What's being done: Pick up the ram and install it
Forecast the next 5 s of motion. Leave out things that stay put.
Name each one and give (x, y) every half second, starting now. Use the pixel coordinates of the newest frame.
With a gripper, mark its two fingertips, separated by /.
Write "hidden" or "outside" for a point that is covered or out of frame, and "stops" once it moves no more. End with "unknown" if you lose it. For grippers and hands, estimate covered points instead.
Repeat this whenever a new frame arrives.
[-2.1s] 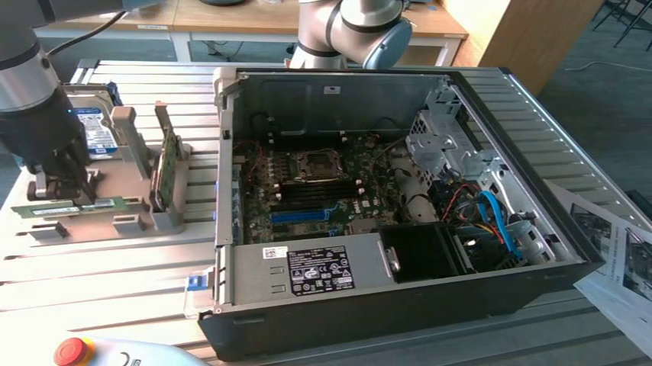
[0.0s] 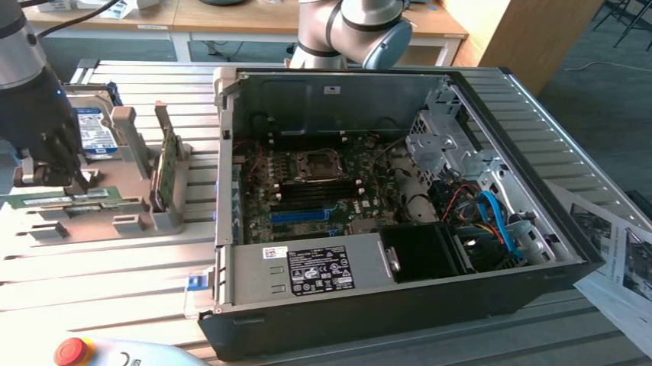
green RAM stick: (63, 198) (61, 195) (59, 192) (56, 189) (54, 185) (51, 182) (48, 178) (45, 175) (42, 171) (39, 165) (34, 159)
gripper: (80, 192)/(80, 193) (78, 189)/(78, 190) (76, 186)/(76, 187) (74, 183)/(74, 184) (72, 180)/(72, 181) (70, 177)/(69, 178) (67, 173)/(67, 174) (64, 169)/(64, 171) (61, 165)/(60, 166) (57, 160)/(57, 161) (53, 155)/(53, 156)

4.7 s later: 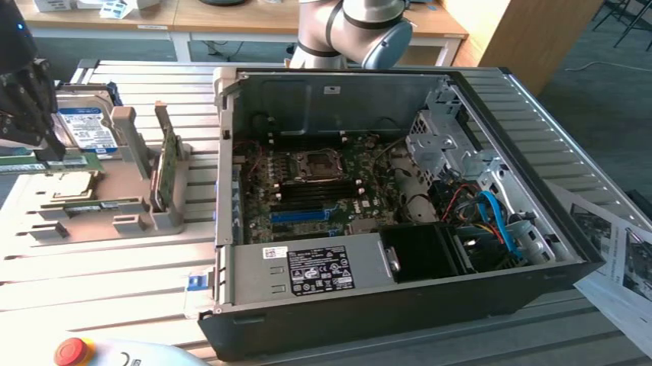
green RAM stick: (37, 163) (32, 157) (30, 153) (26, 149) (23, 146) (20, 143) (16, 139) (15, 137) (15, 137) (18, 137) (23, 137)
gripper: (56, 158)/(55, 159) (51, 153)/(51, 154) (47, 147)/(47, 148) (43, 142)/(42, 143) (39, 137)/(38, 138) (35, 133)/(34, 134) (33, 130)/(32, 131) (32, 130)/(32, 131) (33, 130)/(32, 131) (37, 130)/(36, 131) (42, 130)/(42, 131)

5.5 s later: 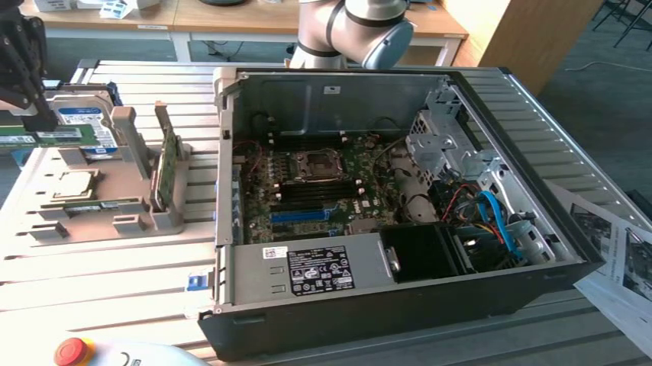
green RAM stick: (28, 137) (36, 137) (43, 137) (50, 137) (57, 137) (65, 138) (73, 138) (83, 139) (92, 139) (101, 139) (110, 139)
gripper: (48, 130)/(47, 132) (54, 131)/(54, 132) (61, 131)/(61, 132) (69, 131)/(68, 132) (77, 131)/(76, 132) (85, 131)/(85, 132) (94, 132)/(94, 133) (103, 132)/(102, 133) (112, 132)/(112, 133) (123, 132)/(122, 134) (133, 133)/(133, 134)

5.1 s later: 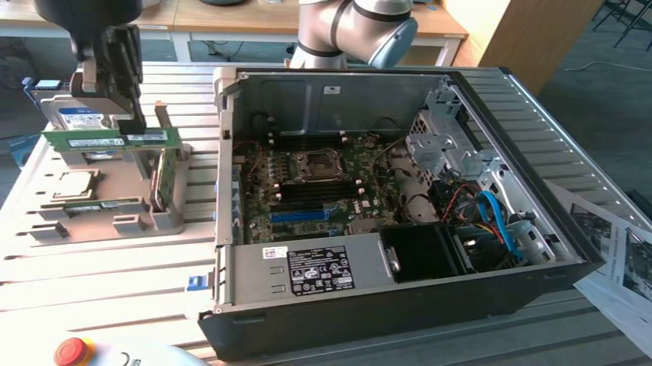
green RAM stick: (112, 139) (123, 140) (133, 140) (144, 141) (154, 141) (164, 142) (174, 142) (184, 144) (194, 144) (203, 144) (213, 144)
gripper: (135, 133)/(135, 134) (145, 133)/(145, 134) (155, 134)/(155, 135) (166, 135)/(166, 136) (176, 135)/(176, 136) (186, 136)/(185, 137) (195, 136)/(195, 137) (204, 137)/(204, 138) (214, 137)/(214, 138) (223, 138)/(223, 139) (233, 138)/(233, 139)

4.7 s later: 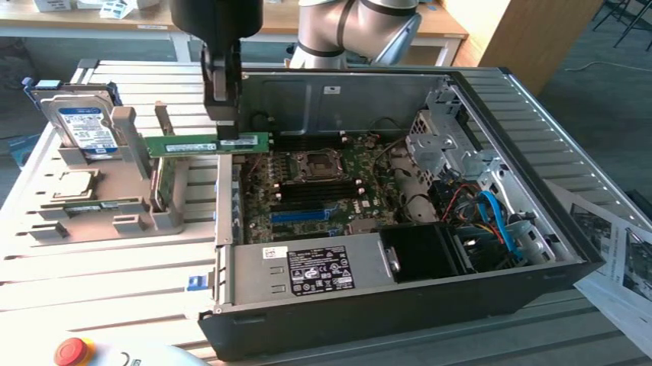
green RAM stick: (207, 144) (217, 144) (226, 145) (236, 145) (249, 145) (257, 146) (266, 146) (276, 146) (286, 147) (295, 148) (306, 148)
gripper: (227, 138)/(227, 139) (237, 138)/(237, 139) (247, 138)/(247, 139) (257, 139)/(257, 140) (267, 139)/(267, 140) (276, 139)/(276, 140) (286, 140)/(286, 141) (296, 140)/(296, 142) (306, 141)/(306, 142) (316, 141)/(316, 142) (325, 142)/(325, 143)

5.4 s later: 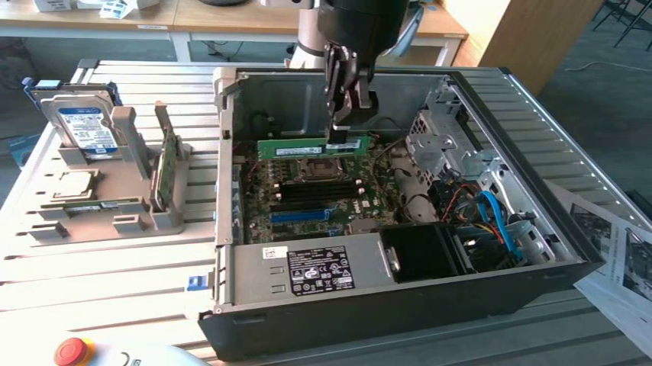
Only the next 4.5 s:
green RAM stick: (314, 148) (318, 148) (322, 148) (325, 148) stops
gripper: (332, 141)/(333, 142) (341, 141)/(341, 142) (346, 141)/(347, 142) stops

